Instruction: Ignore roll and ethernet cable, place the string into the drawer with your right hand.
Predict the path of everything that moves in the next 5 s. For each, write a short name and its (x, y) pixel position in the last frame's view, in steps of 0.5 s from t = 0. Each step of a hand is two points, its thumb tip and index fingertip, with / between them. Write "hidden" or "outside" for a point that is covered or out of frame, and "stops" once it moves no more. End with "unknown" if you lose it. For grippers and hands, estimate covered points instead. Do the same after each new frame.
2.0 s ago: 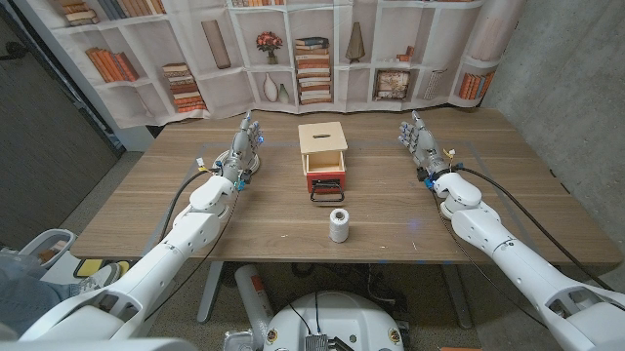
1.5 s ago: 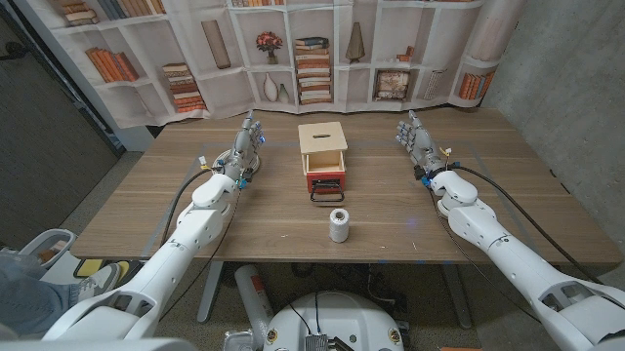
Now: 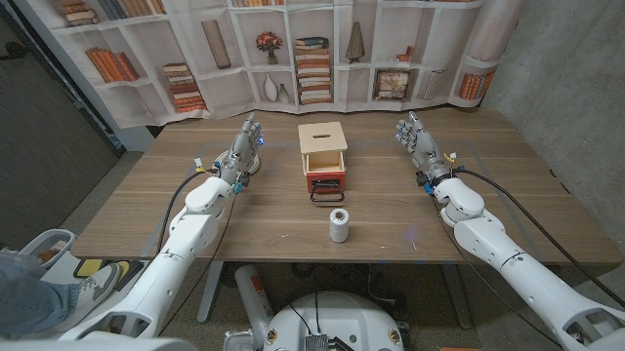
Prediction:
right robot hand: (414, 121)/(410, 112) (412, 122)/(408, 114) (411, 124)/(407, 116) (410, 127)/(405, 119) (407, 130)/(404, 123) (404, 132)/(404, 126) (400, 135)/(403, 129) (395, 139)/(396, 133) (390, 144)/(388, 138) (385, 148)/(381, 142) (382, 154)/(378, 146)

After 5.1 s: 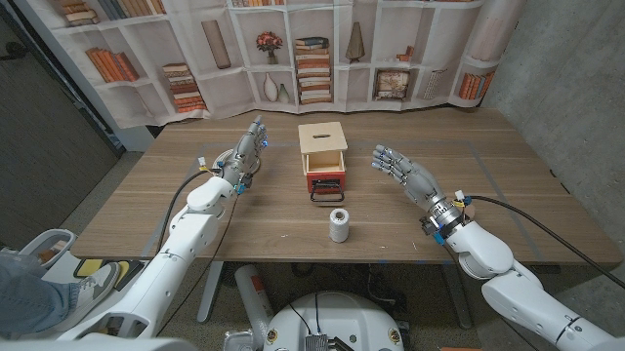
left robot hand: (256, 124)/(260, 116) (259, 124)/(263, 116) (260, 124)/(264, 117) (262, 125)/(267, 117) (265, 125)/(269, 117) (266, 125)/(270, 118) stops
right robot hand: (381, 155)/(377, 146) (377, 161)/(372, 151) (374, 165)/(370, 155) (370, 169)/(369, 160) (369, 179)/(368, 166) (367, 190)/(365, 169) (364, 198)/(361, 174) (359, 206)/(357, 179) (356, 209)/(357, 181) (353, 214)/(355, 183) (350, 216)/(353, 186)

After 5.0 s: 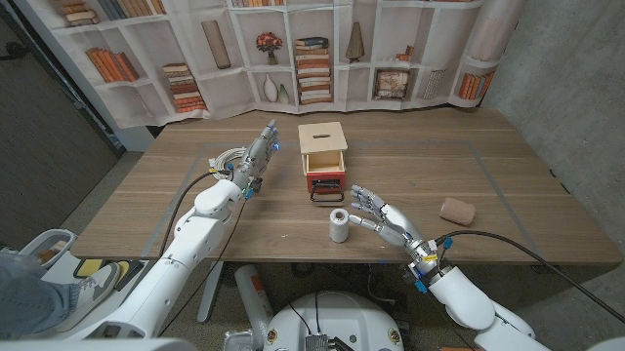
white string spool: (339, 225) (339, 225) (339, 225) (339, 225) (339, 225) (339, 225) (339, 225) (339, 225) (341, 227) (343, 221) (345, 213)
left robot hand: (270, 128)/(273, 120) (271, 128)/(275, 120) (274, 129)/(279, 121) (277, 130)/(283, 122) (279, 130)/(284, 122) (279, 129)/(284, 122) (280, 129)/(285, 121) (281, 129)/(286, 121) (281, 129)/(286, 121) (278, 128)/(283, 120) (276, 127)/(281, 119)
right robot hand: (350, 216)/(353, 186) (347, 222)/(350, 191) (344, 226)/(347, 196) (340, 228)/(343, 197) (335, 228)/(340, 196) (331, 227)/(337, 197) (330, 228)/(334, 200) (330, 228)/(332, 206) (332, 227)/(334, 209) (334, 221)/(337, 202) (337, 214)/(339, 194)

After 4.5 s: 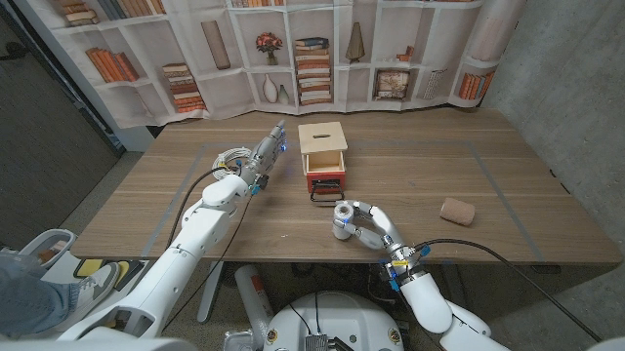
white string spool: (343, 221) (345, 213) (348, 205) (349, 197) (348, 190) (346, 182) (346, 176) (345, 168) (343, 159) (339, 152) (333, 148)
left robot hand: (278, 128)/(283, 120) (276, 127)/(281, 119) (273, 126)/(278, 118) (269, 125)/(273, 117) (264, 125)/(268, 116) (260, 125)/(264, 116) (255, 127)/(260, 118) stops
right robot hand: (334, 221)/(337, 202) (337, 214)/(339, 194) (339, 206)/(341, 186) (341, 198)/(343, 177) (338, 190)/(342, 169) (338, 182)/(341, 163) (337, 175)/(340, 156) (336, 167)/(339, 149) (334, 157)/(338, 140) (330, 151)/(334, 135) (324, 147)/(329, 131)

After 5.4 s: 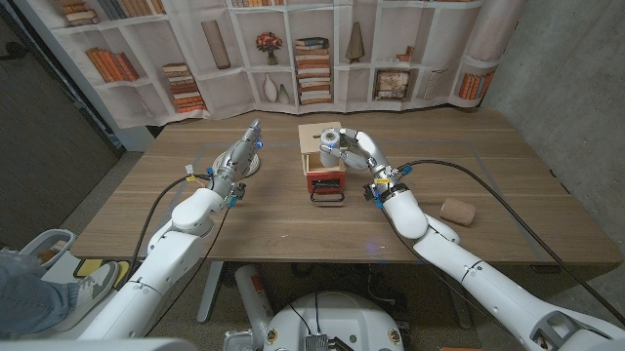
white string spool: (330, 147) (328, 145) (327, 144) (327, 145) (327, 145) (328, 147) (329, 149) (328, 151) (328, 152) (328, 152) (325, 161)

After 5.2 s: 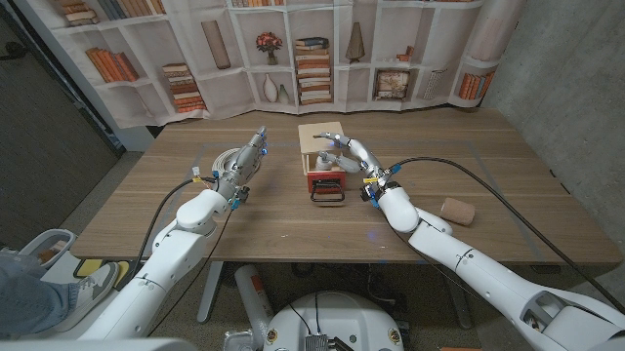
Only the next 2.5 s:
right robot hand: (320, 154)/(320, 135) (320, 151)/(321, 132) (319, 149)/(321, 130) (319, 145)/(321, 127) (320, 140)/(322, 121) (320, 136)/(323, 116)

